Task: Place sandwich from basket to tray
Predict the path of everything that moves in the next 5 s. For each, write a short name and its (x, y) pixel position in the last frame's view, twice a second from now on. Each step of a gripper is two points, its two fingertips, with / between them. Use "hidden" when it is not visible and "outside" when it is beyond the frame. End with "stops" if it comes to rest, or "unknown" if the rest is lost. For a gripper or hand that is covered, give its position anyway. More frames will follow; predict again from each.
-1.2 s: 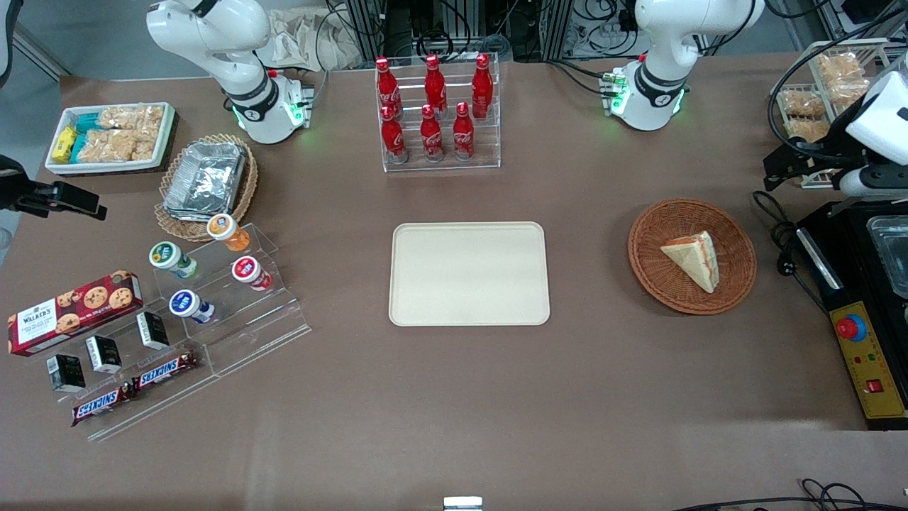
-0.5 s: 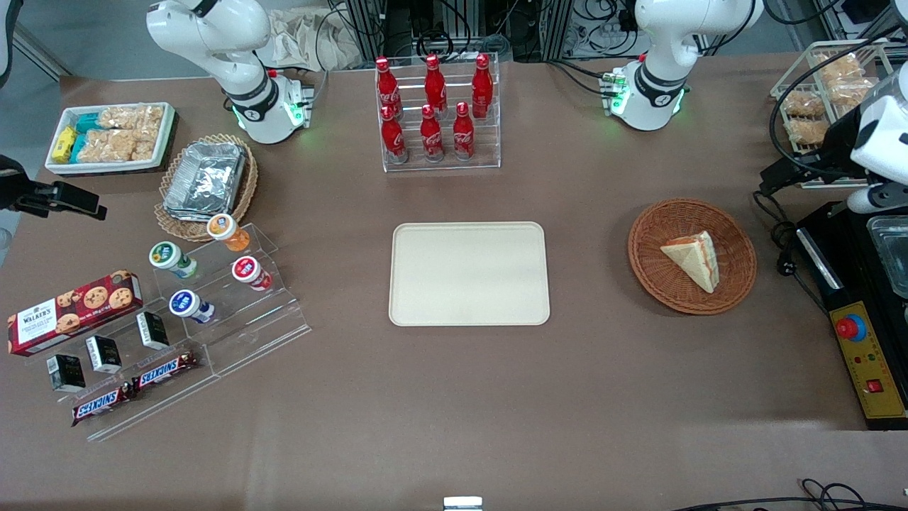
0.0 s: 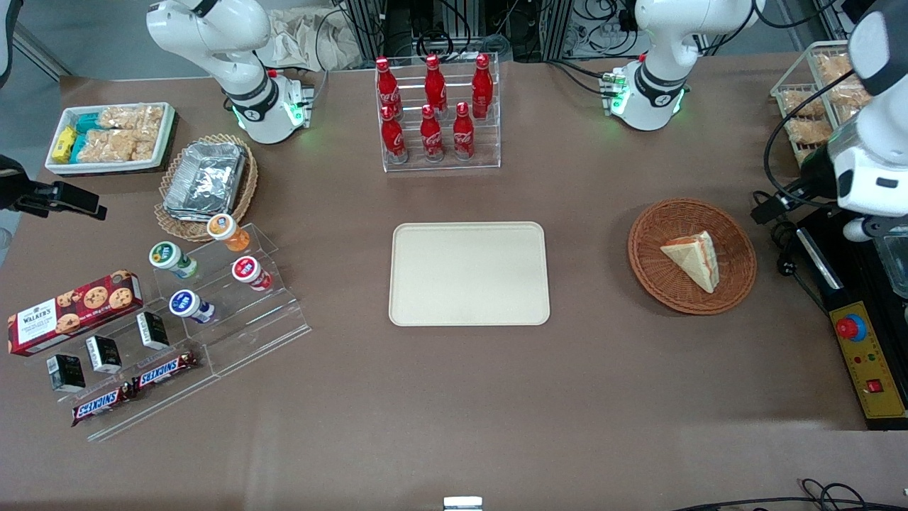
triangular sandwich: (694, 260) (694, 260) (694, 260) (694, 260) (695, 261) (706, 251) (702, 233) (628, 218) (556, 243) (528, 277) (522, 284)
gripper: (757, 220)/(798, 193) (732, 241)/(757, 210) (709, 255)/(727, 227) (694, 263)/(711, 236) (689, 260)/(702, 240) (697, 252)/(704, 244) (710, 220)/(719, 213) (618, 189)/(630, 185) (548, 217)/(560, 215) (522, 258)/(532, 256) (516, 270)/(526, 269)

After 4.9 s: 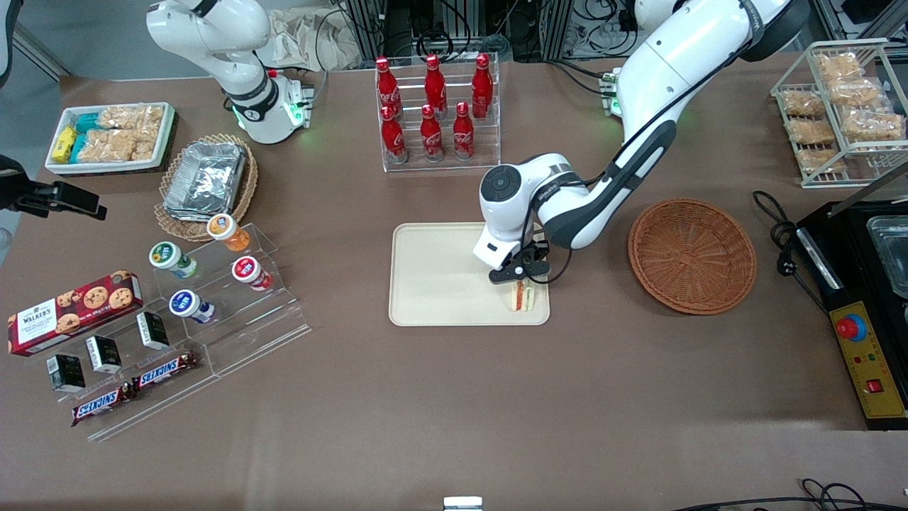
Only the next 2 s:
gripper: (518, 269)/(527, 267) (507, 276)/(534, 271) (508, 278)/(549, 263) (605, 250)/(656, 231) (749, 189)/(812, 185)

